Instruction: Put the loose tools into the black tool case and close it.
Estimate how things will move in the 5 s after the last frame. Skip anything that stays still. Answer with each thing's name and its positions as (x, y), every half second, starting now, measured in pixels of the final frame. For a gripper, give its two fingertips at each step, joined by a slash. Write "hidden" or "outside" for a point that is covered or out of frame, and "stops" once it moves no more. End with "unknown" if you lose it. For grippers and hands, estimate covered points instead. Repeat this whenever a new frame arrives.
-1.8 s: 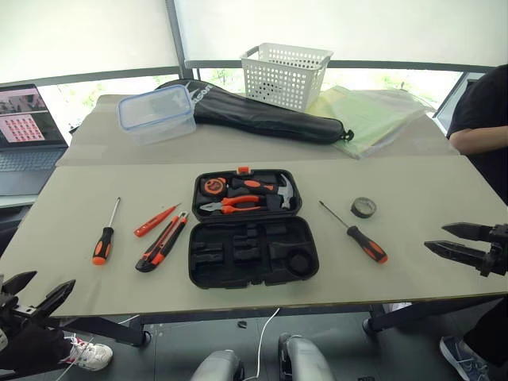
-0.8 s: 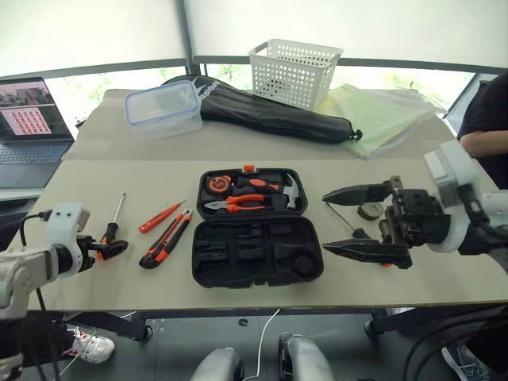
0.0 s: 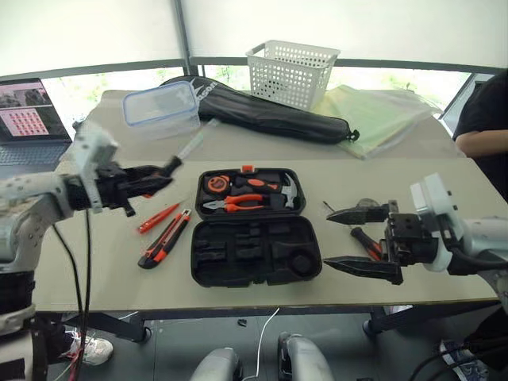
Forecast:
black and orange screwdriver: (179, 159) (233, 225) (247, 222) (245, 225) (245, 225) (244, 226) (241, 227) (240, 227) stops
black and orange screwdriver: (358, 233) (358, 233) (358, 233) (359, 233) (359, 233) (359, 233) (357, 233) (356, 233) (356, 232) (314, 224) (271, 227)
left gripper: (165, 169)/(173, 179) (211, 225)/(213, 232) (225, 221)/(228, 228) (225, 209)/(225, 240) (239, 222)/(239, 227) (240, 221)/(239, 227) (247, 194)/(246, 203) (248, 185)/(249, 213) (242, 194)/(244, 233) (226, 207)/(227, 246) (221, 215)/(222, 254)
right gripper: (325, 218)/(323, 260) (348, 220)/(340, 257) (352, 214)/(340, 251) (348, 213)/(334, 248) (347, 212)/(333, 248) (345, 212)/(332, 248) (369, 215)/(351, 243) (384, 231)/(362, 250) (379, 242)/(364, 252) (338, 228)/(333, 239) (296, 220)/(296, 235)

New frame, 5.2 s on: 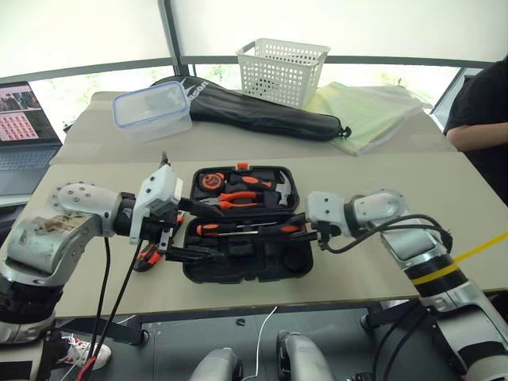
orange voltage tester pen: hidden hidden hidden (150, 222) (153, 220) (155, 218) (163, 202) (214, 214) (229, 241) stops
left gripper: (224, 214)/(225, 255) (223, 214)/(224, 253) (224, 214)/(224, 253) (202, 214)/(209, 249) (157, 213)/(173, 239) (130, 207)/(148, 229) (149, 198)/(158, 211) (193, 211)/(190, 221) (221, 235)/(218, 246) (222, 233)/(219, 248) (222, 226)/(218, 252)
right gripper: (284, 222)/(286, 237) (271, 214)/(263, 233) (258, 225)/(255, 233) (250, 211)/(250, 219) (270, 201)/(267, 219) (284, 212)/(278, 248) (301, 219)/(291, 253) (309, 222)/(298, 256) (306, 230)/(296, 268) (302, 233)/(292, 271) (301, 233)/(291, 271)

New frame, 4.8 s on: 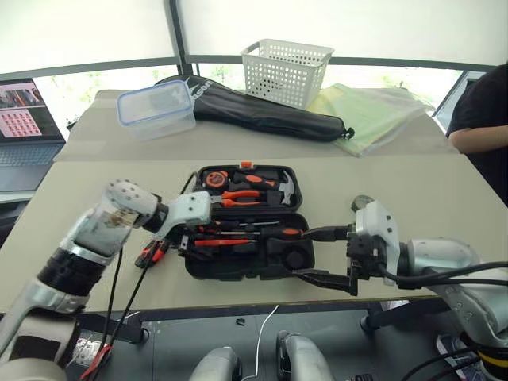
orange and black utility knife: (162, 240) (162, 239) (163, 239) (163, 240) (163, 240) (160, 242) (163, 240) (189, 247) (215, 253) (238, 264) (233, 262)
left gripper: (218, 225)/(213, 259) (227, 229)/(225, 243) (231, 235)/(230, 244) (227, 241)/(226, 248) (230, 235)/(229, 240) (141, 230)/(152, 254) (123, 244)/(147, 268) (157, 246)/(171, 270) (191, 247)/(195, 272) (220, 251)/(217, 278) (229, 238)/(219, 279)
right gripper: (301, 234)/(291, 272) (301, 231)/(291, 268) (302, 229)/(292, 266) (301, 230)/(290, 266) (298, 230)/(287, 265) (287, 210)/(283, 249) (283, 220)/(280, 260) (287, 223)/(282, 262) (291, 226)/(285, 265) (296, 231)/(288, 271) (295, 233)/(287, 271)

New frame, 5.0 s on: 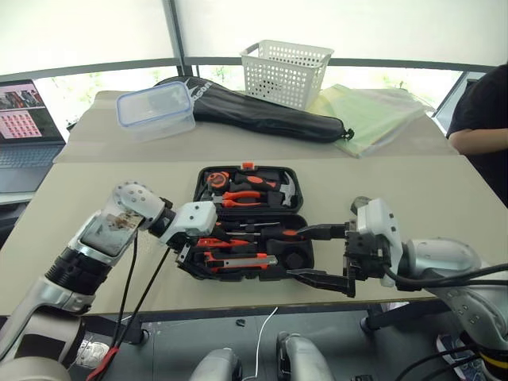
roll of black tape: (363, 206) (363, 206) (366, 210) (367, 211) (366, 210) (367, 211) (367, 210) (362, 208) (356, 207) (324, 210) (298, 248)
left gripper: (229, 238)/(219, 279) (229, 252)/(225, 257) (235, 256)/(233, 261) (237, 257)/(235, 262) (234, 253)/(233, 258) (237, 249)/(235, 254) (230, 223)/(228, 246) (238, 195)/(239, 233) (243, 192)/(248, 234) (239, 203)/(234, 248) (237, 211)/(226, 255)
right gripper: (295, 233)/(287, 271) (295, 232)/(287, 271) (298, 237)/(289, 277) (298, 239)/(291, 279) (299, 238)/(291, 277) (300, 237)/(291, 275) (338, 229)/(324, 258) (363, 209)/(344, 229) (351, 203)/(339, 213) (317, 210)/(313, 217) (294, 250)/(288, 261)

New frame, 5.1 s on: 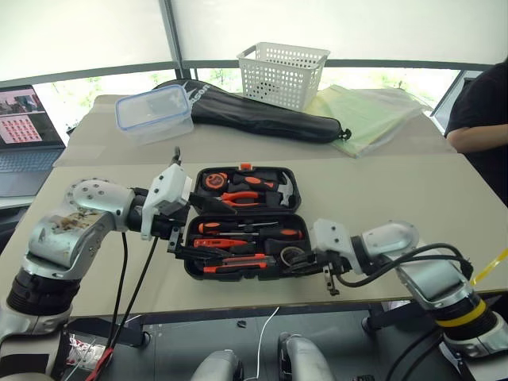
black and orange screwdriver: (237, 226) (237, 226) (237, 226) (240, 229) (246, 237) (248, 248) (246, 248) (244, 244) (249, 232) (253, 230) hidden
black and orange screwdriver: (260, 233) (260, 233) (260, 233) (263, 237) (270, 246) (271, 257) (269, 257) (269, 254) (273, 241) (277, 237) hidden
orange voltage tester pen: (223, 243) (223, 243) (223, 243) (226, 247) (233, 256) (232, 268) (231, 268) (229, 262) (235, 251) (241, 249) hidden
orange and black utility knife: (234, 264) (234, 264) (234, 264) (237, 268) (245, 279) (246, 291) (244, 291) (241, 284) (248, 271) (256, 268) hidden
roll of black tape: (294, 257) (294, 258) (294, 258) (298, 263) (309, 274) (310, 287) (308, 286) (304, 282) (309, 266) (316, 260) hidden
black tool case: (248, 224) (248, 224) (248, 224) (251, 227) (259, 236) (259, 246) (258, 246) (255, 240) (260, 223) (266, 222) (268, 237)
left gripper: (237, 212)/(225, 256) (237, 212)/(225, 255) (208, 216)/(207, 241) (184, 229)/(186, 236) (194, 245)/(194, 253) (189, 247)/(191, 255) (211, 217)/(211, 222) (212, 208)/(211, 213) (209, 198)/(208, 203) (197, 200)/(200, 209) (171, 207)/(185, 221)
right gripper: (291, 260)/(283, 271) (286, 254)/(289, 282) (311, 228)/(310, 251) (330, 224)/(327, 232) (321, 241)/(322, 248) (325, 244)/(323, 252) (311, 213)/(308, 219) (308, 203)/(306, 208) (312, 186)/(312, 191) (320, 193)/(320, 204) (335, 230)/(331, 255)

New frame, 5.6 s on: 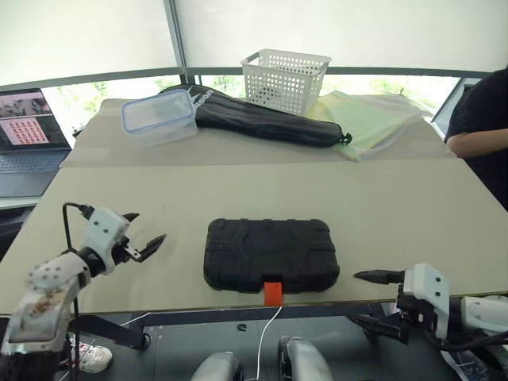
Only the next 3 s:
black tool case: (271, 256) (275, 258) (271, 244) (269, 242) (272, 243) (270, 241) (259, 236)
left gripper: (140, 214)/(167, 235) (209, 193)/(214, 202) (228, 230)/(227, 236) (265, 216)/(264, 224) (271, 233)/(269, 237) (272, 233)/(271, 238) (276, 233)/(275, 239)
right gripper: (353, 275)/(345, 315) (325, 301)/(321, 306) (322, 239)/(321, 243) (336, 249)/(334, 253) (306, 270)/(304, 274) (306, 256)/(305, 261) (302, 231)/(302, 236)

